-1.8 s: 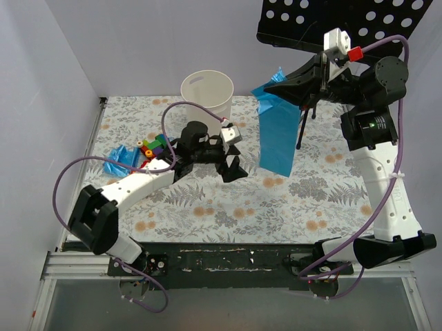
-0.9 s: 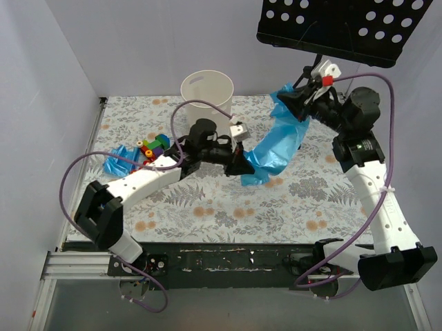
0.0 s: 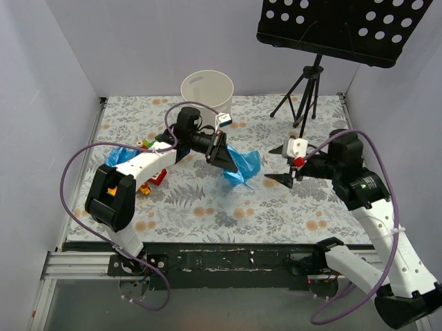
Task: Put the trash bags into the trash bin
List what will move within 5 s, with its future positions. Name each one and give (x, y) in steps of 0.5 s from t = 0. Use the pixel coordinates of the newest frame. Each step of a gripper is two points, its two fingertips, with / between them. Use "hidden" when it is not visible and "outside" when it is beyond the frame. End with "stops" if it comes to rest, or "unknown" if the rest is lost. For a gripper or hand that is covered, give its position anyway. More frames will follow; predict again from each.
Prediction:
blue plastic trash bag: (240, 165) (235, 157) (231, 161) (230, 165) (230, 168) (230, 169) (230, 167) (230, 166) (231, 167) (232, 163) (233, 159)
robot's left gripper: (238, 170)/(238, 170) (237, 158)/(237, 158) (236, 158)/(236, 157) (201, 129)/(206, 137) (231, 124)/(230, 149) (229, 144)/(229, 147) (225, 149)/(225, 151) (228, 145)/(228, 146) (231, 146)/(231, 147) (233, 134)/(233, 136) (232, 134)/(232, 135)
robot's right gripper: (264, 174)/(268, 152) (246, 183)/(247, 172) (245, 169)/(245, 169) (240, 156)/(240, 156) (235, 158)/(235, 158) (234, 153)/(234, 153) (235, 147)/(235, 145) (229, 147)/(229, 147) (236, 139)/(236, 139) (231, 141)/(231, 141) (231, 134)/(231, 134)

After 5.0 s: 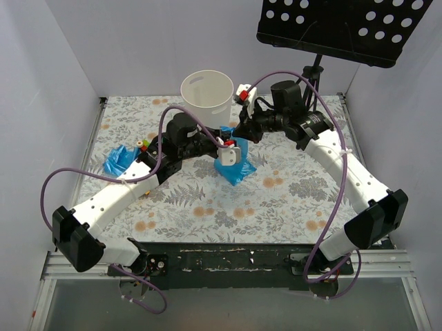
robot's right gripper: (231, 134)/(231, 134) (230, 135)/(230, 135) (237, 130)/(237, 130) (234, 137)/(234, 137) (235, 135)/(235, 135) (232, 135)/(232, 135) (234, 140)/(234, 140) (261, 117)/(263, 111) (233, 143)/(233, 135) (232, 144)/(230, 135) (239, 131)/(240, 126)

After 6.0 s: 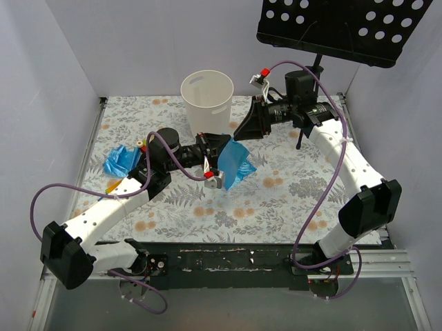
robot's left gripper: (231, 137)/(231, 138) (232, 137)/(232, 138) (232, 135)/(232, 136) (231, 132)/(231, 134) (226, 126)/(228, 136) (219, 129)/(221, 135) (233, 139)/(234, 141) (237, 136)/(243, 145) (237, 130)/(243, 138) (241, 133)/(244, 136) (242, 134)/(243, 135)
robot's right gripper: (233, 137)/(233, 134) (232, 138)/(232, 136) (232, 138)/(232, 137) (232, 137)/(232, 137) (234, 134)/(234, 134) (234, 133)/(234, 133) (237, 128)/(237, 128) (238, 126)/(238, 126) (238, 128)/(238, 128) (239, 131)/(239, 131) (242, 129)/(242, 129)

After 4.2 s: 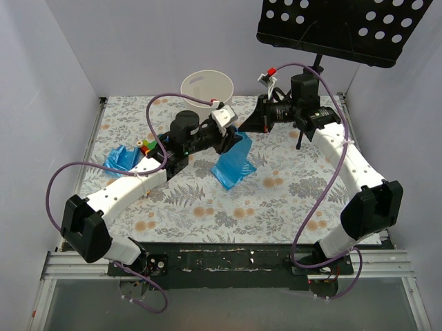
robot's left gripper: (238, 131)/(243, 137) (243, 134)/(243, 136) (240, 134)/(241, 135) (236, 137)/(237, 138) (232, 142)/(233, 144) (232, 143)/(232, 144) (229, 138)/(230, 139) (229, 137)/(230, 138) (227, 133)/(227, 134) (220, 138)/(227, 149) (225, 133)/(237, 143)
robot's right gripper: (238, 128)/(238, 128) (240, 130)/(240, 130) (245, 128)/(245, 128) (255, 125)/(255, 125) (251, 129)/(254, 118) (228, 153)/(226, 138) (234, 157)/(234, 150) (234, 155)/(234, 147) (239, 146)/(239, 146) (251, 139)/(251, 139) (248, 141)/(248, 141)

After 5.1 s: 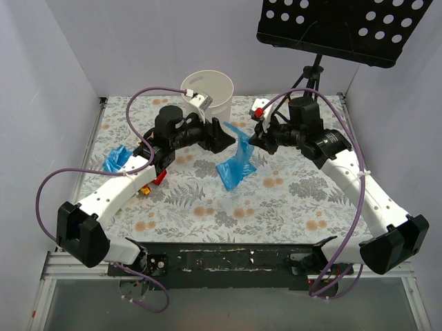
robot's left gripper: (224, 133)/(236, 140) (235, 132)/(241, 135) (239, 134)/(240, 135) (237, 138)/(238, 139) (234, 144)/(235, 145) (234, 143)/(234, 144) (231, 141)/(231, 143) (230, 141)/(231, 142) (230, 141)/(231, 142) (230, 141)/(230, 142) (227, 142)/(227, 143)
robot's right gripper: (248, 141)/(248, 141) (247, 141)/(247, 141) (246, 142)/(246, 142) (243, 148)/(246, 141) (234, 143)/(237, 137) (233, 141)/(233, 141) (243, 137)/(243, 137) (253, 128)/(253, 128) (236, 137)/(240, 129) (236, 132)/(236, 132) (254, 120)/(254, 120)

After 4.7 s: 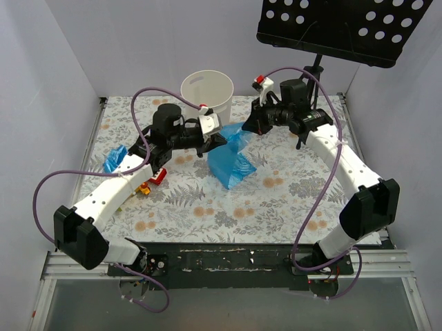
blue plastic trash bag: (231, 154) (240, 149) (248, 145) (247, 145) (247, 147) (246, 147) (245, 147) (244, 145) (245, 141) (248, 140) (250, 140)
robot's left gripper: (228, 142)/(228, 143) (226, 143)/(226, 145) (226, 126)/(237, 144) (242, 119)/(253, 128) (247, 127)/(248, 128) (250, 121)/(251, 121) (238, 125)/(239, 126) (236, 129)/(237, 130) (234, 121)/(252, 132) (248, 134)/(250, 134) (242, 124)/(258, 129)
robot's right gripper: (243, 126)/(243, 126) (260, 117)/(260, 117) (266, 113)/(266, 113) (263, 114)/(263, 114) (260, 117)/(260, 117) (243, 132)/(253, 126) (255, 135)/(263, 131) (255, 138)/(255, 138) (256, 130)/(256, 130) (258, 125)/(258, 125) (262, 123)/(262, 123)

